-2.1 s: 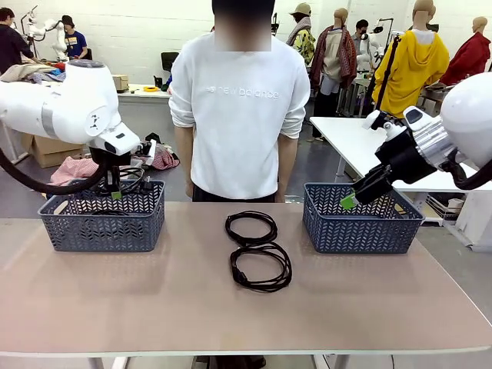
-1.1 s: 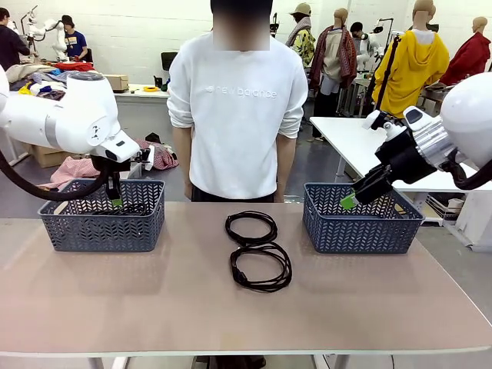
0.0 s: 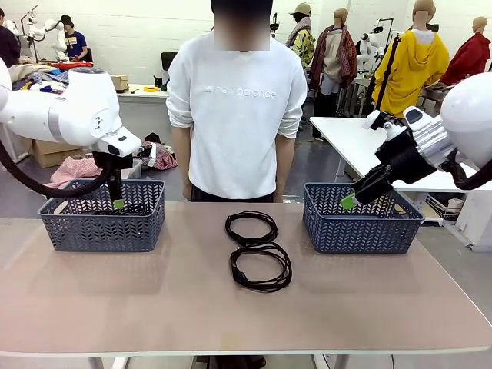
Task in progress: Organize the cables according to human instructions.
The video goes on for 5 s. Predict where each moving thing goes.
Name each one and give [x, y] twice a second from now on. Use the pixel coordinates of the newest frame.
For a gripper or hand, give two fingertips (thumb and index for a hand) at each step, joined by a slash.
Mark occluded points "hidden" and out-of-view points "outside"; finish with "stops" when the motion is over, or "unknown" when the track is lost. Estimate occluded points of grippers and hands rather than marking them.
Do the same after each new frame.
hand on the left: [190, 198]/[188, 204] [190, 198]/[188, 204] [190, 198]/[187, 205] [189, 198]/[187, 205] [189, 198]/[187, 205] [189, 197]/[186, 204] [185, 193]/[177, 199] [161, 185]/[152, 194] [125, 173]/[116, 188] [120, 174]/[111, 190] [122, 177]/[114, 194]
hand on the right: [274, 201]/[277, 208] [274, 201]/[277, 208] [274, 201]/[277, 208] [274, 201]/[276, 208] [274, 201]/[276, 208] [274, 201]/[276, 208] [275, 201]/[278, 208] [279, 201]/[282, 208] [284, 201]/[287, 208] [283, 201]/[286, 208] [280, 201]/[283, 208]
robot's left gripper: [118, 205]/[119, 186] [120, 205]/[120, 186] [124, 204]/[124, 186] [151, 210]/[148, 190] [161, 232]/[159, 209] [162, 241]/[160, 218] [162, 241]/[161, 217] [162, 241]/[161, 217] [162, 241]/[161, 217] stops

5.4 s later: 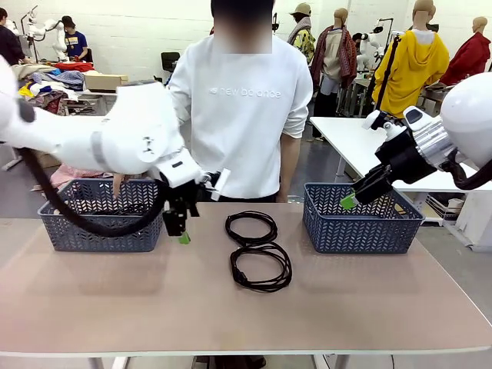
hand on the left: [125, 180]/[116, 197] [128, 181]/[119, 198] [127, 180]/[118, 199] [126, 179]/[117, 198] [126, 178]/[118, 196] [127, 177]/[118, 195] [127, 176]/[119, 194] [129, 176]/[122, 194] [129, 176]/[122, 193] stops
robot's left gripper: [187, 241]/[199, 216] [213, 254]/[234, 235] [221, 254]/[242, 235] [221, 255]/[242, 236] [223, 258]/[250, 245] [221, 259]/[252, 251] [225, 261]/[255, 254] [223, 263]/[252, 256] [222, 265]/[251, 258] [224, 266]/[249, 260] [232, 267]/[240, 265]

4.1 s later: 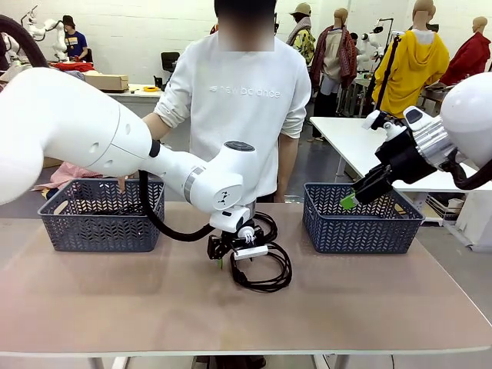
coiled black cable: [261, 268] [261, 268] [262, 266] [264, 260] [262, 251] [243, 209] [210, 181] [188, 173] [187, 174] [172, 176] [151, 177]
hand on the left: [129, 176]/[122, 193] [131, 176]/[124, 193] [132, 176]/[126, 193] [132, 176]/[125, 193] [139, 177]/[133, 193] [174, 182]/[169, 192] [190, 187]/[187, 194] outside outside outside outside
robot's left gripper: [222, 265]/[251, 258] [226, 266]/[246, 262] [232, 267]/[239, 265] [234, 266]/[238, 265] [236, 260]/[240, 260] [228, 225]/[232, 223] [183, 194]/[186, 192] [167, 191]/[169, 189] [169, 192]/[171, 190] [161, 198]/[162, 196] [133, 191]/[134, 189]

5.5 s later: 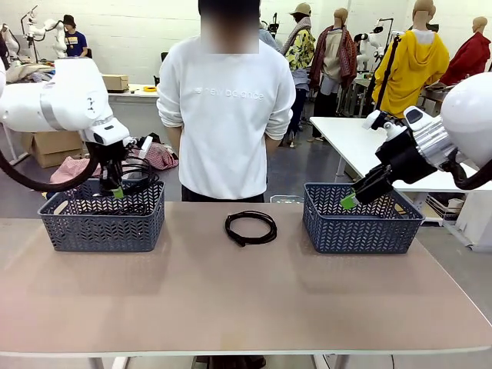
coiled black cable: [133, 178] [125, 186] [127, 208] stops
robot's left gripper: [119, 196]/[120, 194] [113, 203]/[114, 201] [112, 209]/[116, 199] [109, 209]/[117, 191] [108, 203]/[118, 187] [110, 202]/[119, 186] [115, 203]/[123, 186] [140, 208]/[142, 190] [152, 234]/[152, 211] [153, 240]/[152, 215] [154, 239]/[153, 215]

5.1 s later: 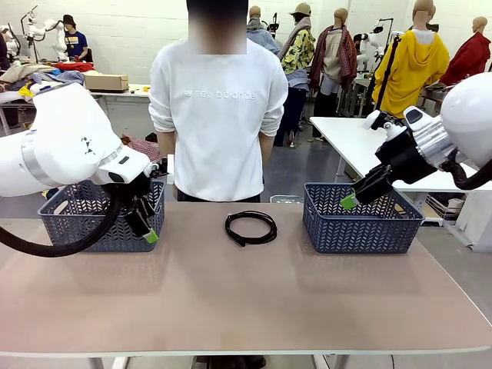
hand on the left: [177, 194]/[174, 201] [176, 199]/[173, 205] [175, 199]/[171, 206] [175, 199]/[171, 206] [176, 199]/[173, 206] [178, 199]/[174, 206] [181, 199]/[177, 206] [186, 199]/[182, 206] [189, 199]/[185, 206] stops
hand on the right: outside outside [300, 159]/[307, 171] [337, 171]/[351, 185] [336, 171]/[351, 187] [336, 171]/[351, 189] [337, 173]/[352, 191] [340, 176]/[352, 194] [342, 179]/[352, 196] stops
robot's right gripper: [354, 191]/[343, 205] [354, 191]/[343, 205] [354, 191]/[343, 205] [354, 191]/[343, 205] [354, 191]/[343, 205] [345, 191]/[334, 205] [294, 187]/[279, 201] [273, 191]/[257, 207] [271, 192]/[255, 208] [271, 192]/[255, 208] [259, 199]/[242, 211]

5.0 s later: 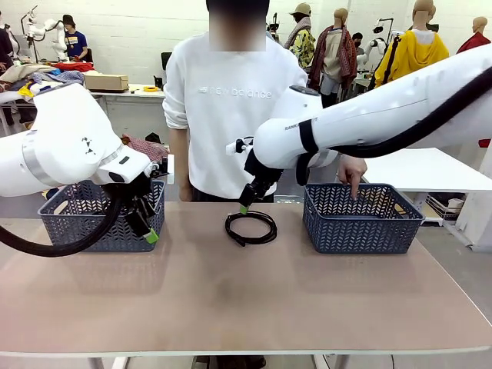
coiled black cable: [251, 228] [251, 228] [251, 228] [251, 228] [251, 228] [251, 228] [252, 228] [247, 222] [248, 213] [258, 181] [300, 174]
hand on the right: [344, 181]/[354, 199] [345, 182]/[355, 199] [345, 182]/[354, 199] [346, 183]/[354, 199] [346, 183]/[354, 199] [345, 183]/[353, 199] [344, 183]/[352, 200] [344, 182]/[351, 198] [337, 180]/[345, 195] [302, 178]/[311, 188] outside
robot's right gripper: [259, 199]/[242, 211] [248, 209]/[231, 220] [244, 218]/[226, 230] [244, 223]/[226, 234] [244, 225]/[225, 237] [239, 228]/[226, 236] [235, 233]/[229, 236] [232, 233]/[231, 234] [233, 221]/[231, 222] [258, 197]/[258, 199] [308, 187]/[309, 189]

